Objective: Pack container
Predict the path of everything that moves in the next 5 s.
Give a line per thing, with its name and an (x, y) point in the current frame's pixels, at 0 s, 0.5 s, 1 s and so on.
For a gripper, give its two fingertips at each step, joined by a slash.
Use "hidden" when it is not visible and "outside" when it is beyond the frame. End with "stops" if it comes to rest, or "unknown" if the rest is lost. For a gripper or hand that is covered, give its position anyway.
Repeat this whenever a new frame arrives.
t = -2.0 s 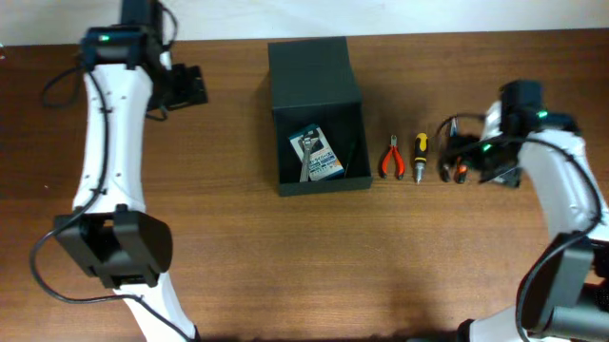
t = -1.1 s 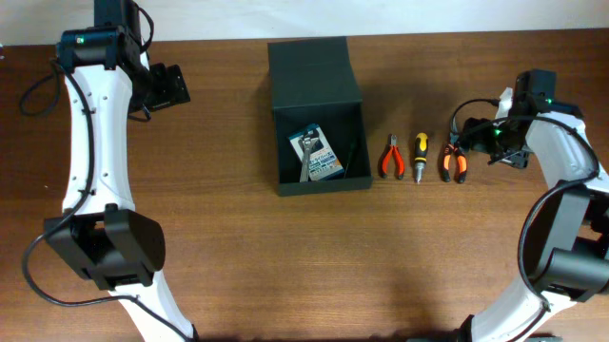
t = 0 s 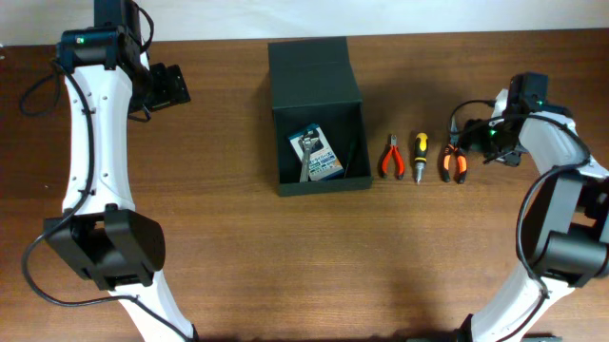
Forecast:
orange and black long-nose pliers: (454, 155) (455, 155) (457, 155) (457, 155) (458, 155) (457, 155) (456, 155) (458, 154) (462, 154) (470, 135) (430, 115)
robot's right gripper: (460, 145)/(490, 154) (457, 154)/(484, 162) (457, 158)/(484, 165) (459, 160)/(485, 164) (461, 163)/(482, 164) (451, 161)/(469, 161) (455, 161)/(461, 161) (458, 161)/(458, 161) (463, 161)/(463, 161) (471, 145)/(471, 145) (455, 102)/(456, 102)

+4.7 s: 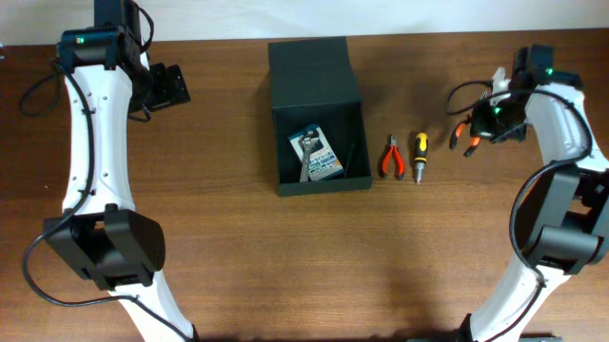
orange and black long-nose pliers: (474, 125) (408, 109) (357, 107) (342, 137) (348, 153) stops
robot's right gripper: (475, 131)/(475, 131) (428, 94)/(428, 94) (348, 117)/(348, 117) (347, 137)/(348, 137) (337, 160)/(359, 153) (338, 119)/(370, 109) (431, 103)/(463, 110) (411, 137)/(439, 145) (406, 154)/(431, 162) (419, 158)/(421, 159) (420, 158)/(421, 159)

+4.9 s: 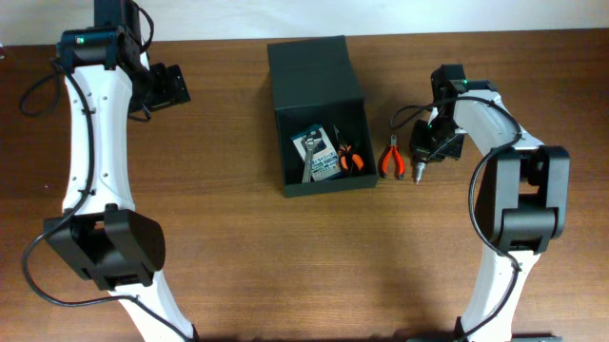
yellow and black screwdriver: (422, 156) (420, 139) (418, 123) (367, 127) (311, 134) (296, 153) (294, 158) (291, 162) stops
robot's right gripper: (420, 158)/(421, 159) (421, 158)/(422, 158) (420, 120)/(421, 120) (341, 123)/(341, 123) (317, 146)/(318, 146) (300, 158)/(322, 152) (333, 89)/(363, 83) (407, 126)/(425, 129) (383, 155)/(401, 157) (386, 159)/(401, 161) (386, 154)/(405, 156)

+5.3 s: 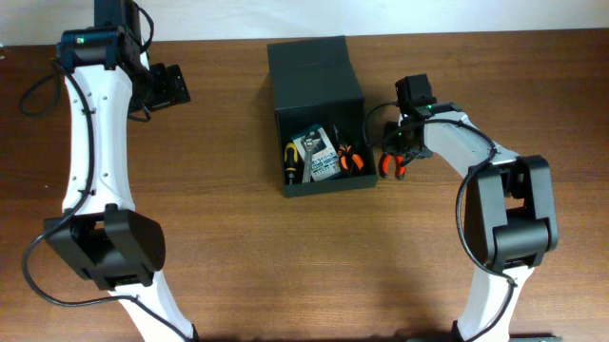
small red-handled pliers: (394, 159) (397, 160) (398, 163) (400, 165) (400, 165) (400, 164) (400, 157) (401, 154) (403, 154) (407, 155) (407, 158)
robot's right gripper: (389, 147)/(404, 149) (396, 150)/(401, 150) (394, 158)/(408, 160) (399, 156)/(402, 157) (400, 155)/(401, 155) (401, 155)/(402, 155) (401, 144)/(401, 144) (403, 142)/(403, 142) (405, 141)/(405, 141) stops

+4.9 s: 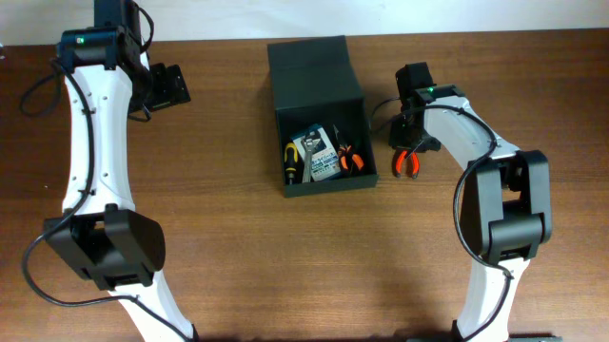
small red-handled pliers: (407, 158) (407, 160) (407, 159) (407, 158) (405, 157) (406, 160) (410, 161) (415, 161) stops
robot's right gripper: (407, 145)/(410, 146) (405, 144)/(419, 146) (415, 161)/(429, 162) (407, 161)/(420, 161) (410, 158)/(410, 158) (411, 160)/(411, 160) (418, 157)/(418, 157) (423, 137)/(423, 137) (413, 145)/(436, 145) (407, 156)/(435, 157) (410, 158)/(422, 160)

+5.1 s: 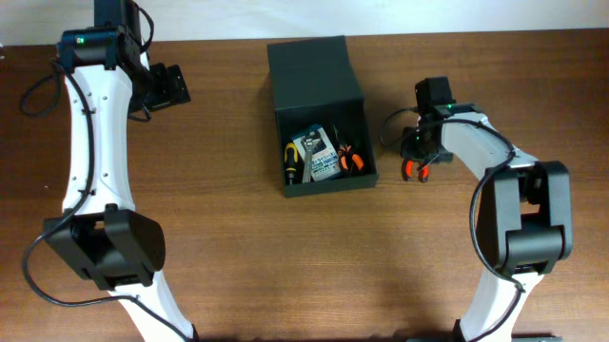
robot's right gripper: (413, 155)/(420, 156) (416, 151)/(417, 151) (411, 153)/(420, 154) (410, 163)/(431, 168) (414, 165)/(436, 169) (413, 160)/(429, 158) (412, 166)/(431, 162) (417, 163)/(424, 161) (411, 162)/(434, 157) (412, 161)/(426, 159) (418, 158)/(418, 158)

